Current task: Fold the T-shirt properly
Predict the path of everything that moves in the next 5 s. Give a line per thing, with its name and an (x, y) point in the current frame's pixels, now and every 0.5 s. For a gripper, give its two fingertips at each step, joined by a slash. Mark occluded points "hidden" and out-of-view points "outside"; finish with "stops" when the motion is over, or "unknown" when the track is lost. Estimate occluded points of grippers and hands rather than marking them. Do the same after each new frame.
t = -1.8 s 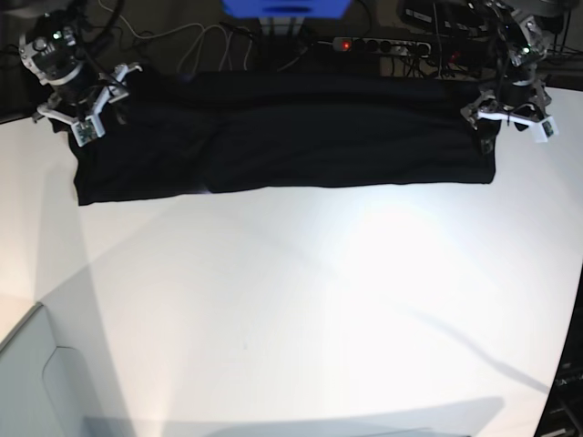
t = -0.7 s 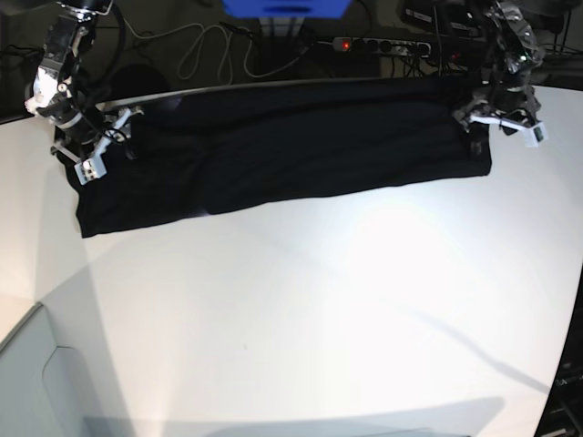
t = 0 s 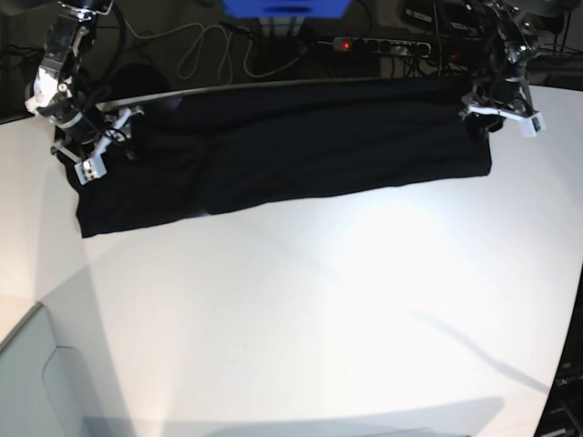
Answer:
robot's left gripper: (501, 129)/(488, 137) (496, 133)/(495, 133) (508, 152)/(507, 152) (508, 143)/(496, 150) (530, 142)/(514, 153) (513, 138)/(494, 152) (511, 137)/(492, 150) (504, 131)/(485, 145) (487, 135)/(480, 140) (492, 146)/(490, 147) (465, 167)/(463, 167)

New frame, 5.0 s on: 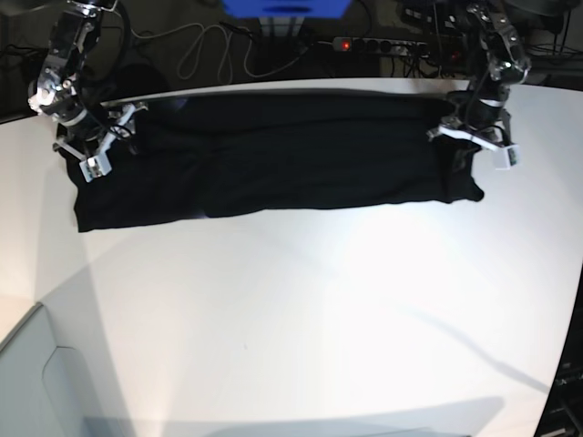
black T-shirt with sun print: (270, 155) (240, 156) (228, 156) (218, 156) (215, 156) stops
robot's left gripper: (465, 167)/(463, 167) (378, 168)/(376, 168) (326, 169)/(324, 169) (290, 178)/(288, 177) (270, 180)/(268, 179) (253, 182)/(250, 181) (251, 182)/(249, 181) (243, 179)/(225, 169) (315, 214)/(295, 208) (427, 181)/(412, 185) (429, 167)/(414, 172)
robot's right gripper: (131, 153)/(106, 161) (130, 152)/(105, 160) (131, 152)/(105, 160) (131, 152)/(105, 160) (131, 152)/(105, 160) (131, 152)/(105, 160) (133, 152)/(107, 160) (134, 152)/(109, 161) (134, 153)/(108, 162) (100, 177)/(66, 184) (95, 171)/(65, 173)

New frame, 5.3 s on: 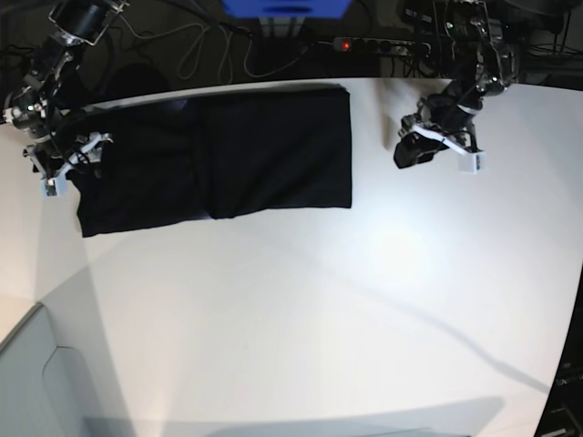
black T-shirt with sun print: (211, 156) (203, 157) (206, 158) (228, 158) (249, 158) (271, 158) (275, 157) stops
robot's left gripper: (428, 162)/(413, 167) (427, 158)/(412, 162) (427, 152)/(412, 157) (426, 150)/(411, 154) (393, 150)/(390, 150) (380, 159)/(380, 159) (391, 156)/(391, 156) (453, 153)/(452, 153) (480, 150)/(480, 150) (481, 150)/(481, 150) (494, 144)/(494, 144)
robot's right gripper: (96, 174)/(67, 175) (84, 176)/(81, 177) (84, 188)/(80, 189) (180, 190)/(176, 193) (250, 176)/(247, 179) (293, 164)/(290, 167) (301, 158)/(298, 162) (308, 150)/(290, 173) (260, 177)/(237, 199) (305, 129)/(299, 137) (334, 115)/(329, 124)

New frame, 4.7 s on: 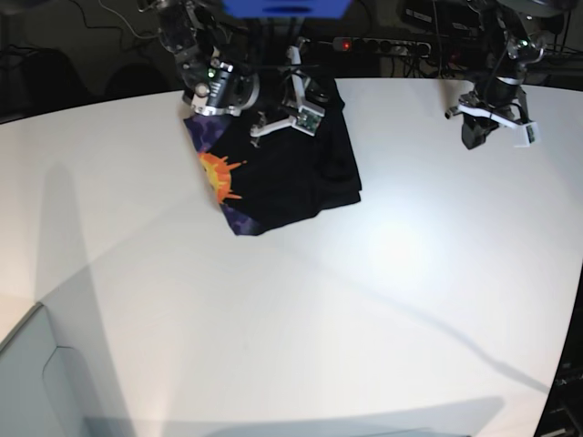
black T-shirt with sun print: (276, 155) (276, 155) (277, 154) (281, 151) (286, 147) (287, 147) (289, 148) (291, 150) (295, 158) (271, 168) (241, 168)
robot's left gripper: (481, 146)/(481, 146) (492, 139)/(492, 139) (502, 122)/(502, 122) (510, 119)/(510, 119) (499, 115)/(496, 117) (431, 124)/(410, 133) (371, 119)/(351, 127) (350, 121)/(347, 123) (384, 144)/(381, 144) (328, 178)/(324, 176) (285, 211)/(283, 207)
robot's right gripper: (322, 112)/(317, 120) (329, 140)/(323, 149) (326, 189)/(321, 197) (360, 151)/(356, 159) (337, 184)/(332, 192) (249, 189)/(242, 196) (240, 171)/(232, 178) (240, 165)/(233, 172) (212, 175)/(204, 182) (151, 190)/(143, 195) (102, 184)/(93, 188)

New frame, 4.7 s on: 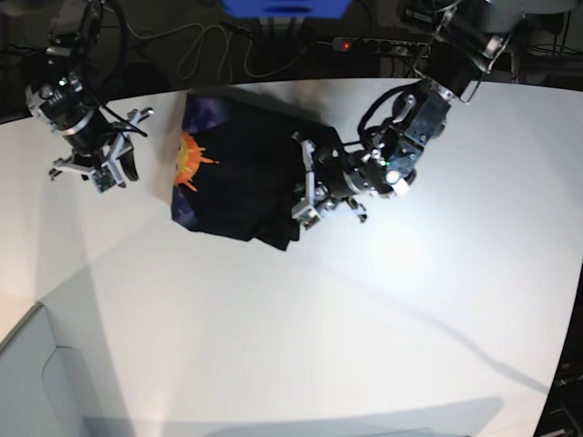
black T-shirt with sun print: (253, 170) (232, 167) (211, 163) (219, 177) (221, 184) (222, 193) (222, 195) (222, 195) (222, 195) (236, 199) (236, 199)
robot's left gripper: (308, 191)/(305, 187) (262, 212)/(261, 208) (224, 222)/(225, 218) (231, 238)/(232, 234) (227, 259)/(235, 239) (221, 305)/(223, 280) (239, 291)/(238, 257) (329, 367)/(302, 339) (469, 247)/(435, 237) (519, 194)/(486, 192) (516, 168)/(484, 165)
robot's right gripper: (126, 189)/(117, 193) (88, 176)/(79, 179) (81, 161)/(73, 163) (84, 161)/(76, 162) (85, 162)/(77, 165) (85, 170)/(76, 172) (95, 181)/(87, 183) (96, 189)/(88, 191) (140, 177)/(132, 180) (161, 166)/(153, 169) (190, 161)/(188, 162)

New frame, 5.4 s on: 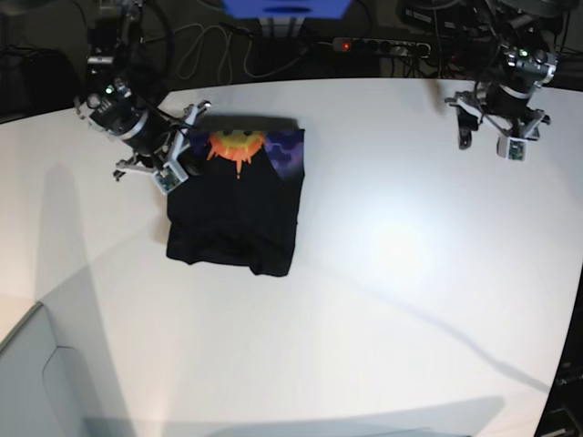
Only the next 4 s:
black T-shirt with sun print: (235, 199) (233, 197) (233, 197) (227, 191) stops
robot's left gripper: (508, 152)/(475, 150) (512, 138)/(480, 136) (512, 139)/(480, 137) (512, 138)/(479, 136) (510, 136)/(477, 135) (503, 126)/(503, 126) (447, 41)/(447, 41) (402, 6)/(402, 6) (388, 14)/(388, 14)
robot's right gripper: (190, 182)/(188, 183) (193, 177)/(192, 178) (228, 171)/(227, 172) (222, 159)/(221, 160) (221, 162)/(220, 163) (173, 110)/(171, 111) (175, 41)/(174, 42) (198, 22)/(197, 22) (168, 32)/(167, 32)

